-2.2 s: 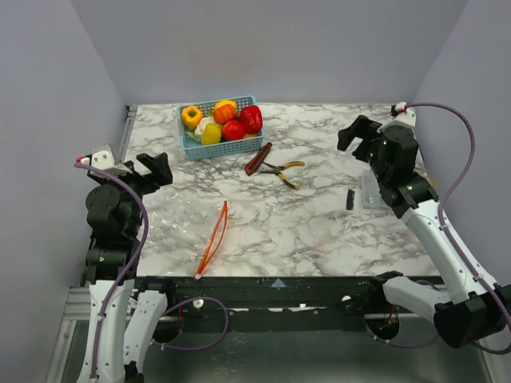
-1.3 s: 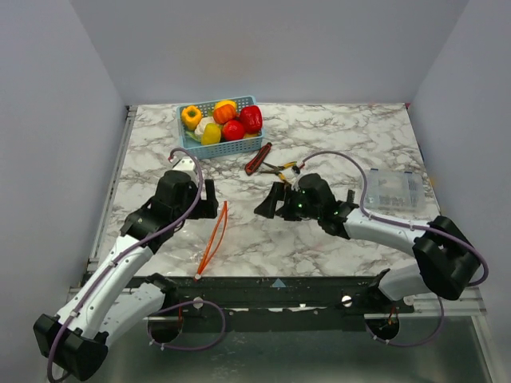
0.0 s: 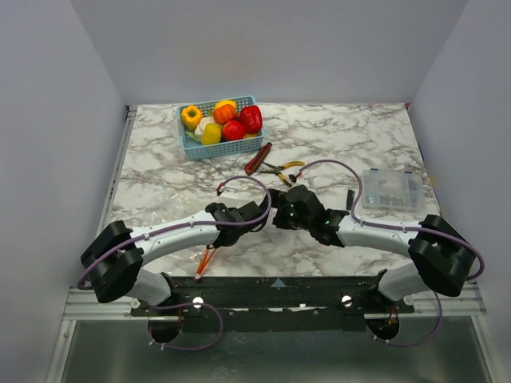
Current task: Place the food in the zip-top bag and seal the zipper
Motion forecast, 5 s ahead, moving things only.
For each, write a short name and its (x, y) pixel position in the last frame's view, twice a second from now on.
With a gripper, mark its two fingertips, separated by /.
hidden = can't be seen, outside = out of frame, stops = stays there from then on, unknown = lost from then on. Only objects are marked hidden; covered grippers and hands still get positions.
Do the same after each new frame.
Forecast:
clear zip-top bag with orange zipper: (177, 231) (182, 229) (183, 228) (182, 227) (183, 226) (177, 222) (170, 218) (168, 213) (166, 209) stops
robot's left gripper: (211, 234)/(211, 234) (218, 227)/(218, 227) (221, 230)/(221, 230) (220, 230)/(220, 230) (213, 228)/(216, 228) (200, 228)/(208, 227) (189, 217)/(189, 217) (169, 211)/(169, 211) (167, 203)/(167, 203) (173, 198)/(173, 198) (174, 198)/(174, 198)
robot's right gripper: (253, 213)/(274, 218) (237, 226)/(254, 226) (220, 237)/(237, 234) (223, 234)/(235, 232) (227, 230)/(227, 230) (211, 219)/(211, 219) (201, 218)/(201, 218) (197, 206)/(197, 206) (188, 180)/(200, 178) (208, 125)/(233, 123) (229, 118)/(254, 115)

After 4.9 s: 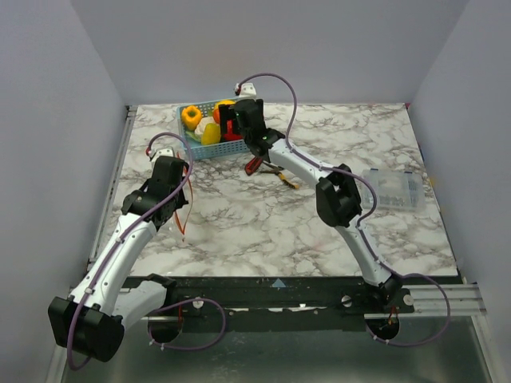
clear zip-top bag with orange zipper: (164, 205) (165, 205) (167, 205) (168, 206) (172, 206) (180, 206) (184, 206) (189, 206) stops
red bell pepper: hidden (251, 119) (251, 115) (251, 111) (246, 123) (224, 180) (217, 184) (213, 187) (211, 189) (205, 198) (196, 210)
robot's left gripper: (174, 198)/(174, 198) (177, 197)/(177, 197) (178, 198)/(178, 198) (180, 198)/(180, 198) (184, 197)/(184, 197) (199, 198)/(199, 198) (201, 195)/(201, 195) (202, 195)/(202, 195) (202, 199)/(202, 199) (197, 197)/(197, 197) (194, 196)/(194, 196)
robot's right gripper: (224, 118)/(249, 115) (240, 111)/(264, 108) (241, 113)/(258, 111) (242, 109)/(257, 107) (243, 108)/(258, 109) (219, 170)/(227, 174) (208, 173)/(213, 179) (213, 180)/(223, 186) (204, 180)/(218, 184) (198, 185)/(218, 186) (200, 186)/(220, 185)

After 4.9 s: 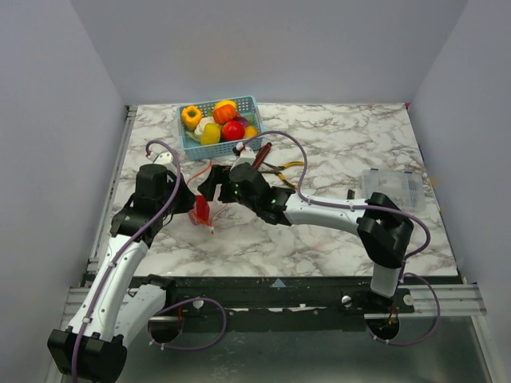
clear zip-top bag with orange zipper: (190, 207) (187, 207) (180, 203) (171, 202) (162, 202) (159, 200) (163, 198) (165, 195) (165, 195) (165, 196) (166, 200)
red bell pepper: (199, 210) (186, 211) (188, 204) (178, 204) (168, 204) (163, 203) (165, 203) (166, 203) (166, 202) (165, 202) hidden
oblong yellow fruit: (211, 135) (211, 135) (211, 135) (211, 135) (211, 135) (211, 135) (211, 135) (211, 135) (211, 135) (210, 122) (210, 130)
robot's left gripper: (195, 196)/(195, 196) (188, 195)/(188, 195) (180, 196)/(180, 196) (164, 193)/(164, 193) (154, 197)/(154, 197) (150, 194)/(150, 194) (164, 189)/(164, 189) (166, 189)/(166, 189) (166, 189)/(166, 189) (166, 189)/(166, 189) (171, 194)/(171, 194)
robot's right gripper: (200, 187)/(220, 186) (198, 181)/(218, 178) (199, 186)/(203, 185) (173, 191)/(178, 189) (164, 184)/(186, 174) (195, 138)/(219, 133) (195, 130)/(218, 126) (195, 125)/(218, 121) (202, 134)/(213, 131) (202, 122)/(214, 120) (207, 123)/(219, 122)

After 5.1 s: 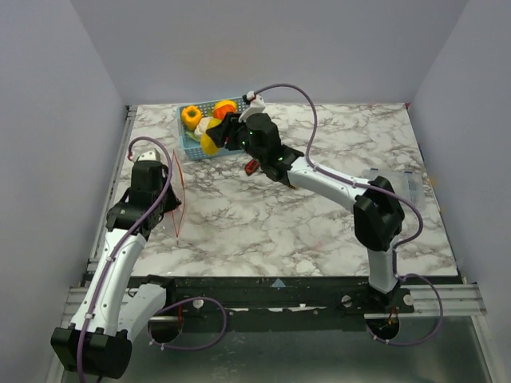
clear zip-top bag with orange zipper: (166, 201) (179, 208) (190, 210) (193, 209) (194, 208) (194, 207) (191, 206) (185, 205) stops
red bell pepper: hidden (181, 221) (194, 223) (196, 221) (196, 223) (196, 224) (194, 224) (191, 224) stops
oblong yellow fruit: (211, 137) (205, 175) (205, 176) (199, 175) (197, 175) (200, 200) (190, 199) (182, 199) stops
robot's left gripper: (172, 197)/(172, 197) (179, 203)/(179, 203) (193, 203)/(193, 203) (196, 202)/(196, 202) (194, 201)/(194, 201) (192, 200)/(192, 200) (183, 200)/(183, 200) (176, 197)/(176, 197) stops
robot's right gripper: (209, 131)/(221, 130) (206, 168)/(215, 164) (206, 172)/(214, 165) (196, 174)/(205, 166) (191, 169)/(204, 160) (184, 172)/(208, 158) (184, 157)/(209, 147) (194, 119)/(221, 115) (210, 111)/(236, 109) (211, 121)/(236, 117) (220, 130)/(241, 125)

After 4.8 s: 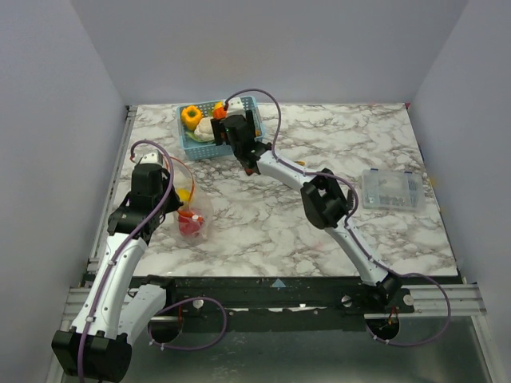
clear zip-top bag with orange zipper: (186, 204) (180, 204) (160, 203) (176, 202) (178, 202) (180, 202) (180, 202) (182, 202) (180, 201) stops
red bell pepper: (191, 223) (187, 220) (151, 225) (171, 223) (174, 222) (176, 222) (176, 221) (174, 220) (171, 221) stops
red tomato: (233, 131) hidden (230, 122) (214, 157) (194, 180) (193, 180) (192, 179) (192, 213) stops
small orange pumpkin: (224, 114) (223, 113) hidden (234, 128) (234, 128) (234, 128) (234, 128) (234, 128) hidden hidden hidden
robot's left gripper: (176, 196)/(176, 196) (161, 196)/(161, 196) (162, 192)/(162, 192) (188, 192)/(188, 192) (187, 192)/(187, 192) (183, 192)/(183, 192) (179, 191)/(179, 191) (174, 191)/(174, 191) stops
robot's right gripper: (218, 129)/(241, 124) (221, 129)/(237, 126) (217, 115)/(235, 113) (208, 154)/(220, 152) (195, 175)/(201, 169) (189, 174)/(203, 170) (182, 177)/(202, 170) (178, 172)/(201, 163) (182, 149)/(210, 139) (197, 125)/(225, 118) (210, 122)/(235, 116)

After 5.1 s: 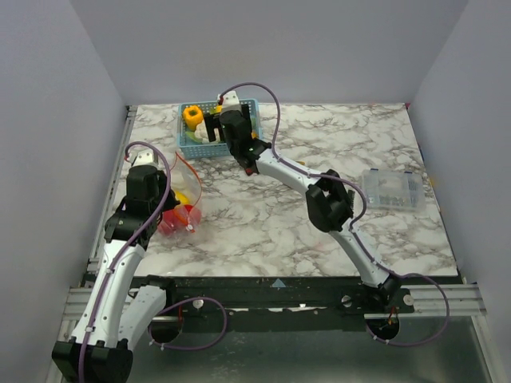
small orange pumpkin: hidden (232, 128) hidden hidden (230, 132) (223, 146) (210, 167) (200, 182) (198, 184) (196, 204) (194, 210)
robot's left gripper: (172, 192)/(172, 192) (172, 192)/(172, 192) (182, 191)/(182, 191) (188, 192)/(188, 192) (184, 190)/(184, 190) (185, 193)/(185, 193) (184, 195)/(184, 195) (182, 195)/(182, 195) (179, 193)/(179, 193) (180, 195)/(180, 195) (179, 198)/(179, 198)
robot's right gripper: (213, 123)/(238, 117) (217, 127)/(241, 121) (222, 130)/(242, 123) (222, 129)/(242, 123) (218, 123)/(238, 118) (210, 123)/(230, 120) (207, 175)/(222, 170) (186, 180)/(203, 170) (186, 183)/(206, 176) (180, 183)/(204, 175) (181, 176)/(206, 167)

